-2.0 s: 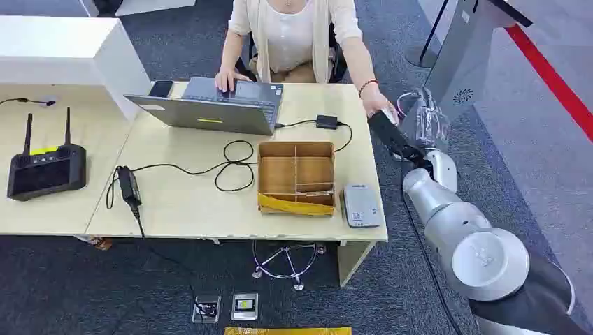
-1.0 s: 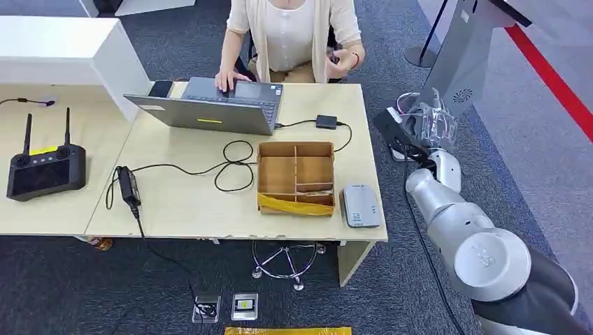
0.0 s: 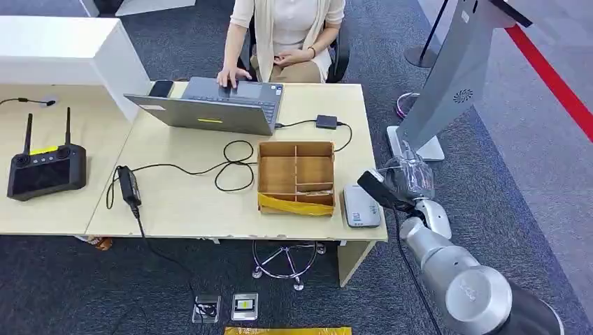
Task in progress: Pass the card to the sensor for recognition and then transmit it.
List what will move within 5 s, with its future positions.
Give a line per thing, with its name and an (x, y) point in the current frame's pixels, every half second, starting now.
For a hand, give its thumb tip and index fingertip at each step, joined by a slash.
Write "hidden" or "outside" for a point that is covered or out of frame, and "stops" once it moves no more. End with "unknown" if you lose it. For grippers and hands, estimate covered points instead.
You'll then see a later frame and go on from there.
white ID card: (386, 169) (366, 177) (353, 184) (352, 187) (351, 191) (356, 187) (366, 179) (378, 171) (389, 166) (391, 171) (386, 184)
robot hand: (395, 171)/(394, 162) (373, 179)/(371, 170) (359, 184)/(356, 175) (357, 185)/(354, 176) (356, 186)/(352, 177) (360, 184)/(356, 175) (369, 179)/(365, 171) (380, 174)/(375, 166) (394, 169)/(391, 160) (399, 172)/(395, 164) (392, 185)/(389, 176)
human hand on the left: (250, 78)/(234, 87) (282, 66)/(276, 74) (301, 58)/(300, 66) stops

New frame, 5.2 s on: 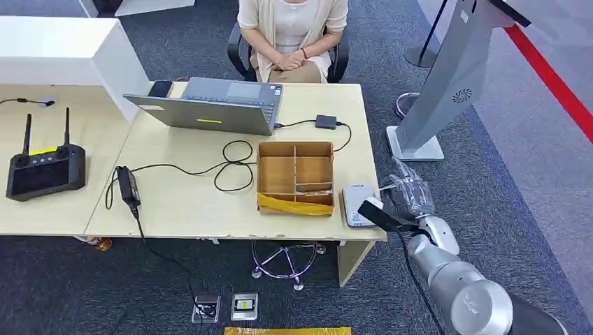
white ID card: (385, 189) (376, 198) (371, 207) (392, 182) (408, 153) (379, 171) (362, 174) (353, 161) (370, 145) (384, 131) (385, 123)
robot hand: (389, 190)/(386, 181) (381, 200)/(377, 192) (377, 210)/(372, 202) (399, 185)/(391, 173) (419, 157)/(404, 140) (387, 177)/(370, 158) (368, 180)/(353, 161) (360, 167)/(349, 148) (377, 149)/(367, 133) (390, 136)/(382, 121) (391, 126)/(389, 113)
human hand on the right: (285, 55)/(278, 63) (285, 55)/(278, 63) (284, 57)/(277, 66) (288, 56)/(280, 64) (291, 51)/(283, 60) (287, 51)/(279, 61) (288, 52)/(280, 61) (289, 52)/(282, 61) (291, 49)/(284, 58) (295, 46)/(291, 54) (305, 50)/(301, 59)

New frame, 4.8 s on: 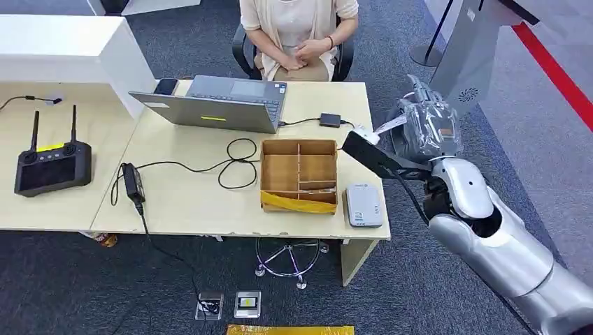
white ID card: (388, 126) (380, 119) (374, 113) (372, 111) (370, 112) (341, 94) (323, 88) (327, 95) stops
robot hand: (394, 130)/(389, 116) (388, 121)/(388, 108) (383, 115)/(385, 103) (382, 113)/(384, 101) (384, 115)/(386, 100) (366, 121)/(376, 70) (356, 100)/(392, 61) (388, 117)/(420, 80) (391, 150)/(416, 108) (366, 178)/(386, 127) (339, 201)/(357, 143)
human hand on the left: (307, 60)/(302, 68) (305, 61)/(300, 69) (304, 63)/(299, 70) (304, 64)/(300, 71) (306, 64)/(301, 70) (305, 63)/(300, 70) (303, 62)/(298, 68) (293, 62)/(290, 70) (291, 62)/(288, 70) stops
human hand on the right: (298, 47)/(296, 56) (314, 54)/(310, 62) (333, 82)/(335, 91) (349, 108)/(360, 118) (361, 111)/(372, 117) (335, 92)/(346, 95) (327, 81)/(334, 85) (326, 85)/(332, 89) (316, 79)/(319, 82) (292, 61)/(288, 68) (282, 54)/(275, 62)

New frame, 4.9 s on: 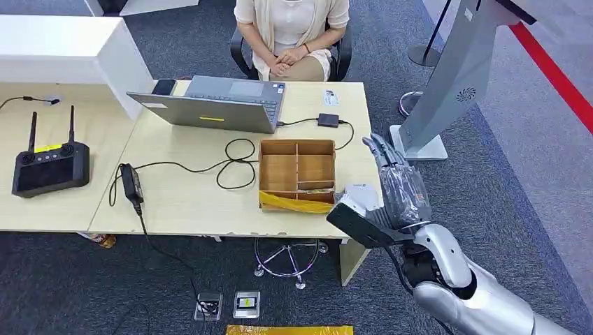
robot hand: (343, 196)/(364, 140) (324, 218)/(331, 155) (324, 217)/(324, 158) (322, 217)/(321, 160) (321, 210)/(321, 155) (318, 210)/(318, 157) (318, 209)/(319, 156) (313, 210)/(314, 158) stops

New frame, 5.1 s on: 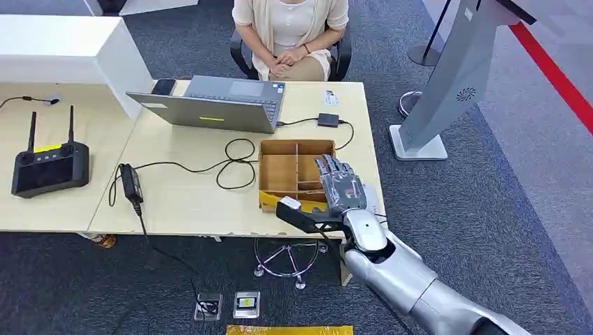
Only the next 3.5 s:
dark glossy card: (318, 191) (318, 191) (318, 191) (318, 191) (318, 191) (319, 191) (341, 165) (367, 135)
robot hand: (314, 209)/(316, 160) (311, 209)/(313, 162) (312, 209)/(315, 162) (315, 205)/(317, 176) (316, 201)/(319, 185) (318, 199)/(320, 186) (339, 171)/(343, 156) (368, 141)/(373, 124)

